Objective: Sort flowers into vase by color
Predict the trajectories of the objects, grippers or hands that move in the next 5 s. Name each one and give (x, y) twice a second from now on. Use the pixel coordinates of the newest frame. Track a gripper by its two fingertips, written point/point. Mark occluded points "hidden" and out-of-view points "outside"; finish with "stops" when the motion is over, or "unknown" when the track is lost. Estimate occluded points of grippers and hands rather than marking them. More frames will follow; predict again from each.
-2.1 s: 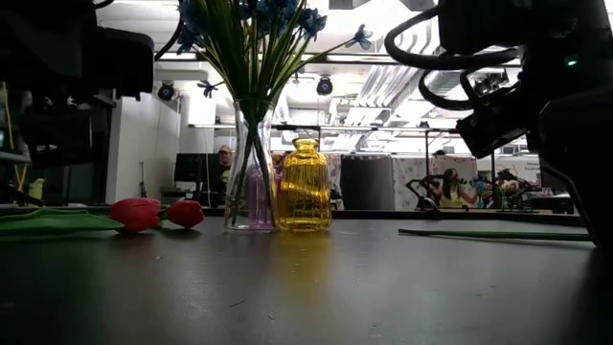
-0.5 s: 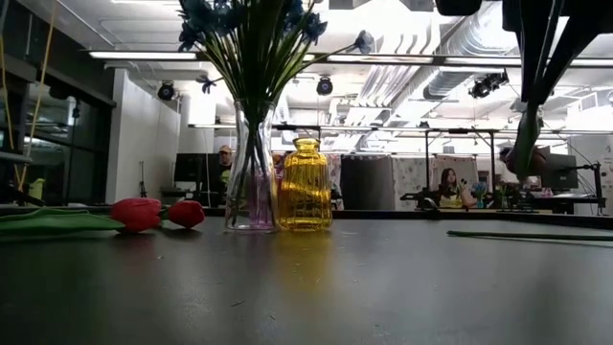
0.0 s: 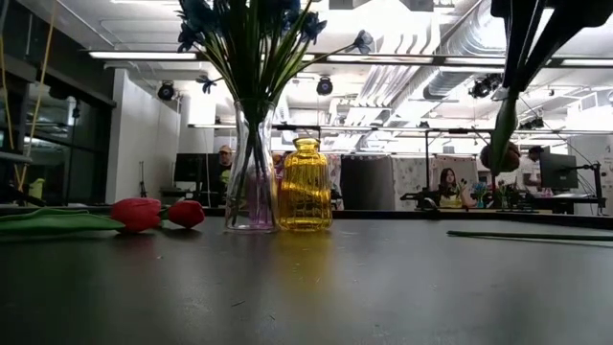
pale pink tulip: (507, 120) (489, 132) (459, 134) (434, 134) (435, 110) (450, 87) (456, 71) (435, 45) (416, 17) (421, 11) (493, 43)
right gripper: (506, 89)/(517, 93) (488, 108)/(500, 114) (453, 100)/(467, 106) (417, 101)/(431, 108) (416, 75)/(433, 81) (421, 54)/(440, 60) outside outside (400, 27)/(407, 25) (391, 17)/(402, 15) (438, 15)/(454, 29)

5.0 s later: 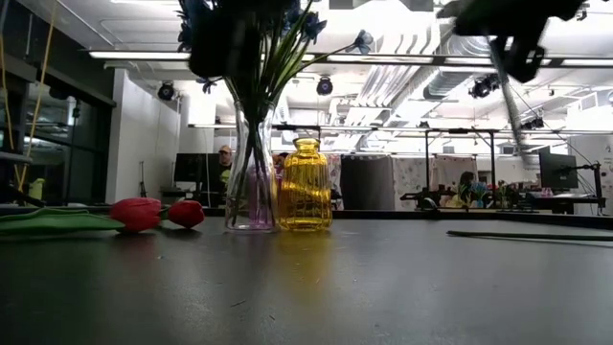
pale pink tulip: (493, 43) (427, 43) (382, 38) (351, 30) (327, 53) (324, 72) (322, 98) (322, 110) stops
right gripper: (438, 15)/(454, 29) (397, 41)/(404, 48) (365, 38)/(368, 43) (339, 16)/(341, 22) (312, 37)/(315, 43) (316, 47)/(316, 63) outside outside outside outside (398, 76)/(411, 113)

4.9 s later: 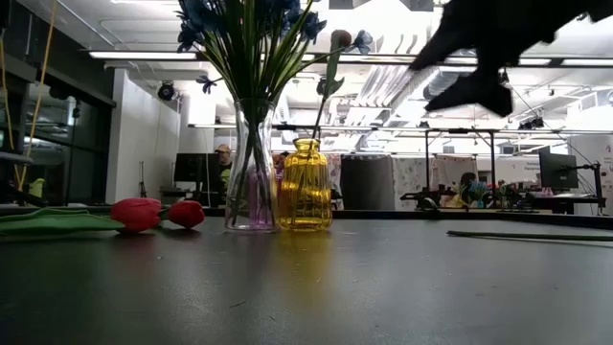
pale pink tulip: (322, 110) (322, 110) (322, 110) (322, 110) (326, 99) (330, 56) (316, 66) (298, 92) stops
right gripper: (410, 68)/(425, 108) (352, 109)/(352, 129) (338, 103)/(336, 123) (324, 96)/(320, 116) (323, 89)/(323, 97) (328, 50)/(328, 56) (315, 58)/(315, 64) (297, 80)/(298, 84) (302, 81)/(300, 97) (338, 96)/(335, 111) (482, 110)/(491, 117)

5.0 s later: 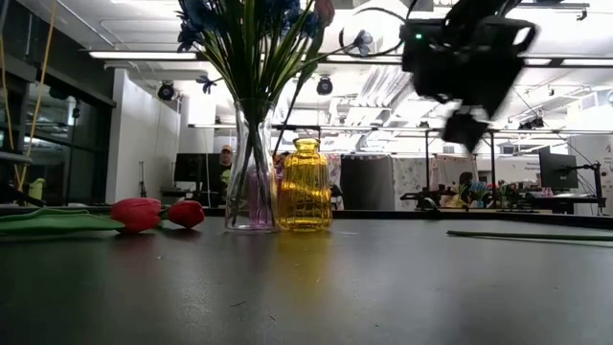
deep pink tulip: (570, 238) (570, 238) (570, 238) (570, 238) (570, 238) (582, 234) (592, 231) (592, 231) (579, 226) (567, 168) (579, 185)
right gripper: (482, 110)/(491, 117) outside outside outside outside outside outside outside (578, 228)/(588, 228) (567, 173)/(577, 173) (584, 195)/(592, 194)

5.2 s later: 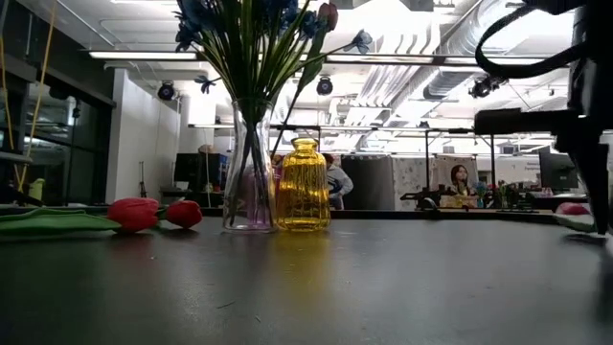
deep pink tulip: (589, 221) (603, 233) (603, 233) (603, 233) (601, 233) (599, 234) (555, 183) (483, 97) (425, 29) hidden (337, 50)
right gripper: (601, 233)/(606, 232) (569, 201)/(611, 196) outside (573, 226)/(611, 228) (569, 229)/(611, 232) (570, 239)/(611, 241) (535, 191)/(566, 192) (472, 101)/(489, 103) (421, 30)/(427, 33) outside (333, 37)/(335, 42)

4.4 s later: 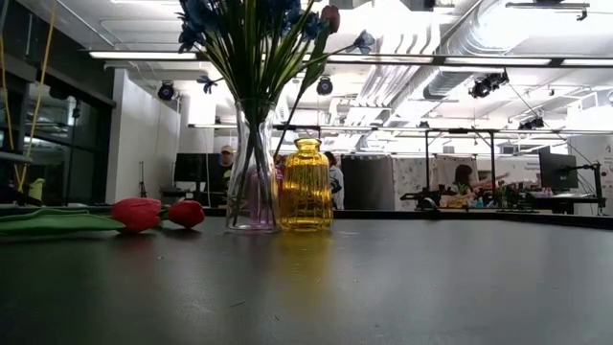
deep pink tulip: hidden hidden (333, 55) (328, 77) (331, 106) stops
right gripper: outside outside (329, 40)/(331, 45) (332, 49)/(335, 60) (358, 56)/(362, 84) (396, 56)/(403, 96) (424, 56)/(433, 103) (433, 54)/(440, 102) (440, 54)/(442, 101) (439, 56)/(441, 101) (432, 59)/(438, 102)

